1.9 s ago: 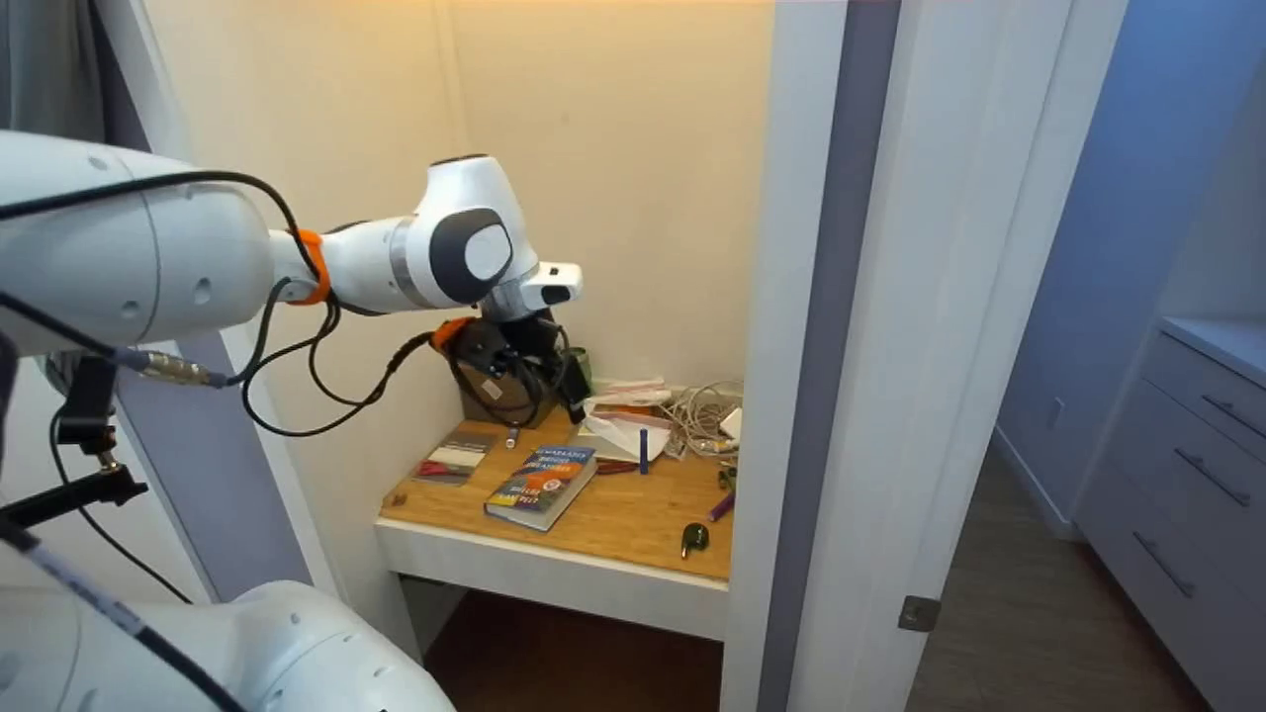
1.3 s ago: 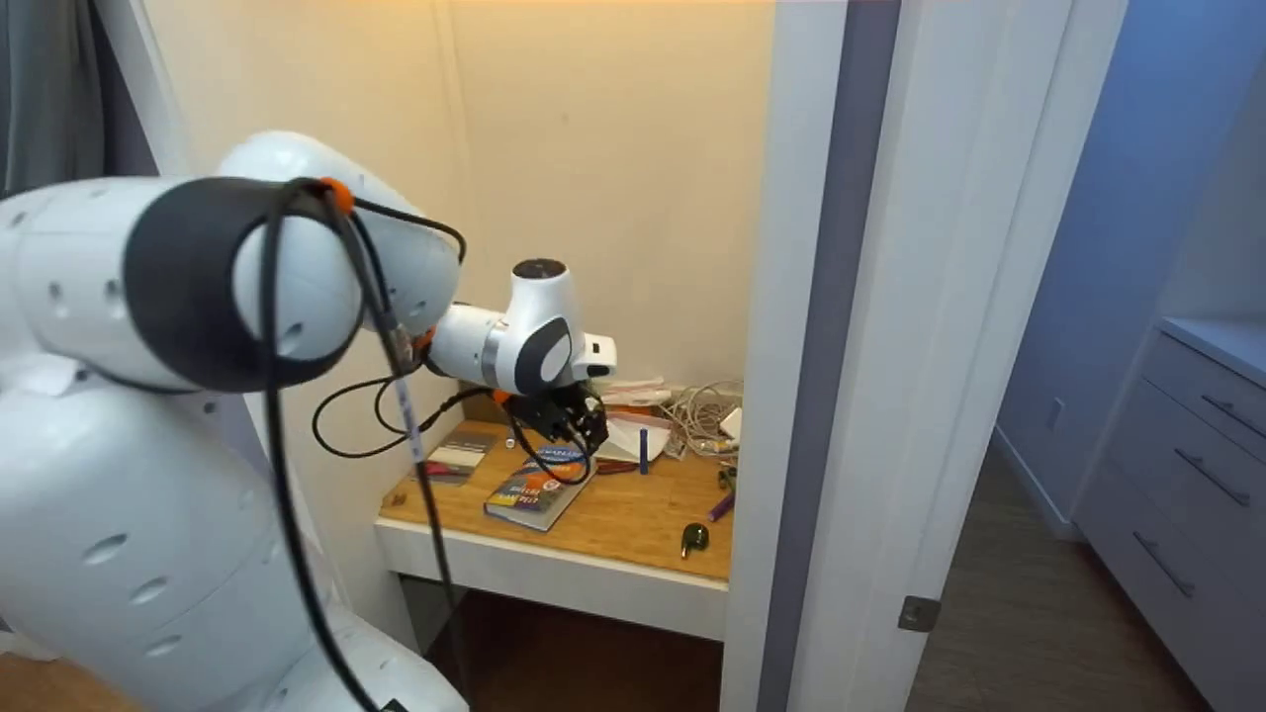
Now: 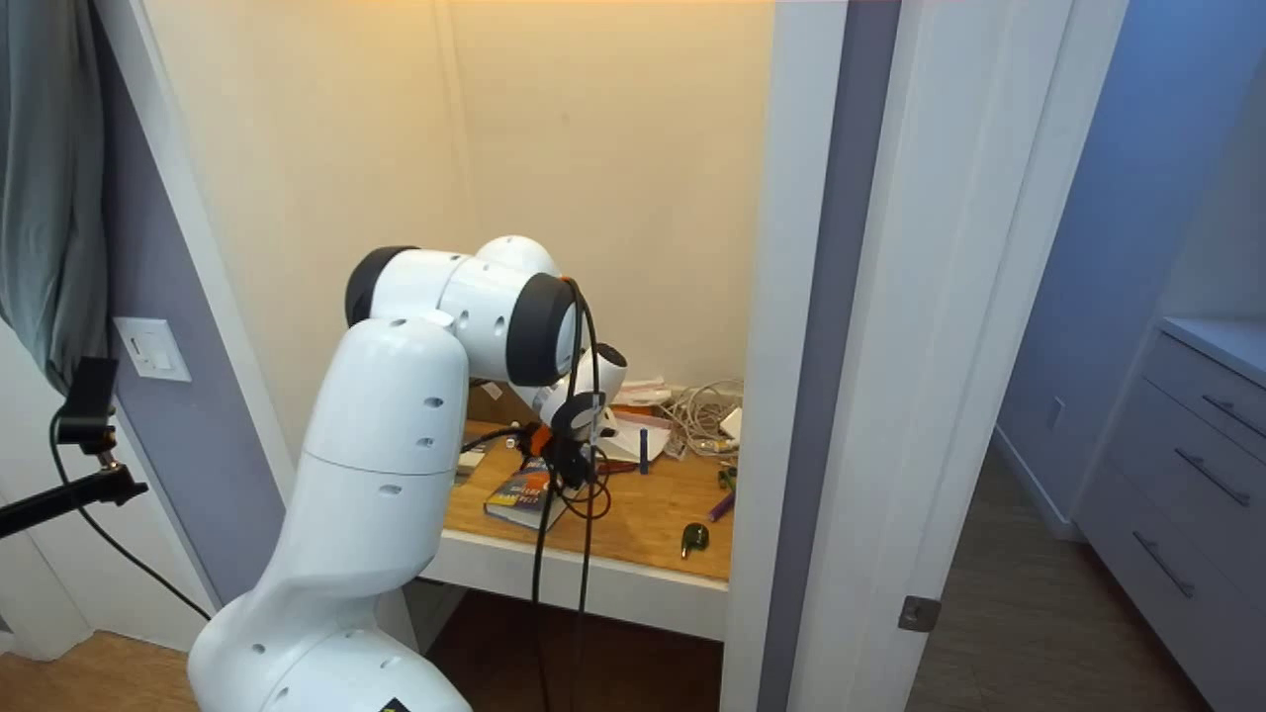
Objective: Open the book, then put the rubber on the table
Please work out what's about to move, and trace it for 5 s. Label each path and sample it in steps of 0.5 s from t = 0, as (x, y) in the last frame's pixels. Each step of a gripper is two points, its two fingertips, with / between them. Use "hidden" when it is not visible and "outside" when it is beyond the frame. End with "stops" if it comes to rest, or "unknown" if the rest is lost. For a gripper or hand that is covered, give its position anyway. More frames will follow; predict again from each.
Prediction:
hardcover book: (542, 487) (542, 487) (540, 487) (539, 485) (537, 484) (535, 481) (532, 478) (528, 475) (525, 472) stops
gripper: (559, 494)/(525, 471) (557, 498)/(524, 475) (556, 500)/(524, 475) (557, 508)/(524, 483) (549, 493)/(516, 468) (526, 467)/(493, 442) (493, 442)/(460, 418) (469, 447)/(436, 423) (454, 455)/(423, 431) (495, 443)/(459, 428) (508, 431)/(471, 419)

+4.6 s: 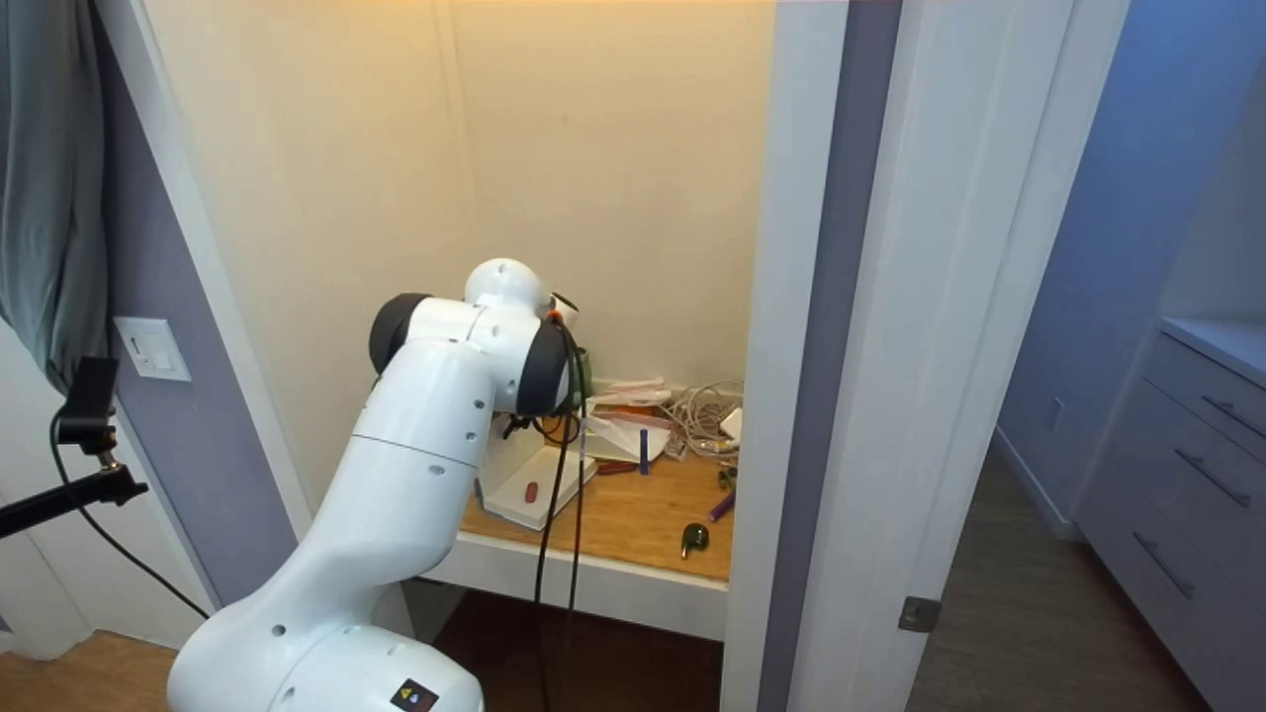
gripper: (505, 437)/(469, 424) (502, 430)/(465, 417) (471, 445)/(433, 434) (459, 468)/(420, 463) (464, 478)/(426, 477) (479, 455)/(442, 453) (522, 434)/(484, 436) (560, 457)/(521, 463) (553, 484)/(513, 488) (551, 490)/(512, 493) (543, 494)/(526, 495)

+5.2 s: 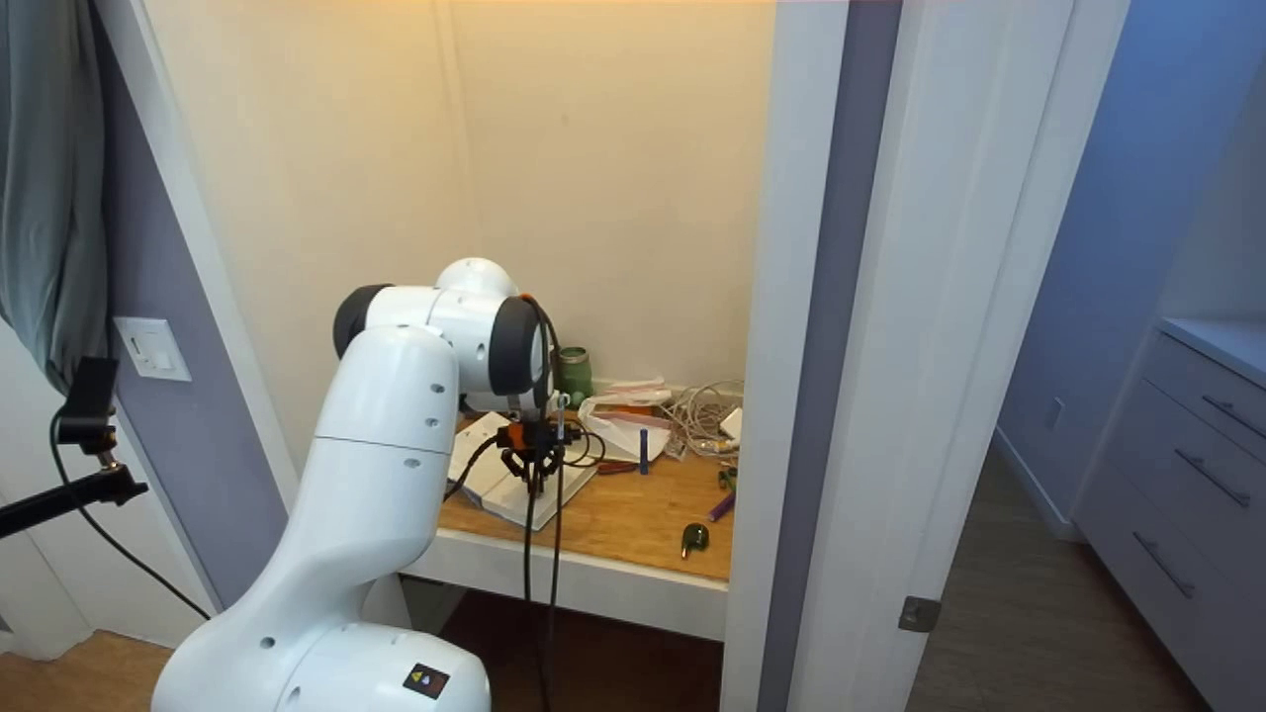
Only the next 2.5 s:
reddish rubber eraser: (534, 489) (563, 475) (599, 504) (598, 518) (597, 530) (597, 530)
gripper: (542, 489)/(532, 490) (577, 470)/(568, 471) (608, 503)/(599, 503) (603, 529)/(594, 529) (611, 501)/(582, 499) (582, 429)/(541, 426)

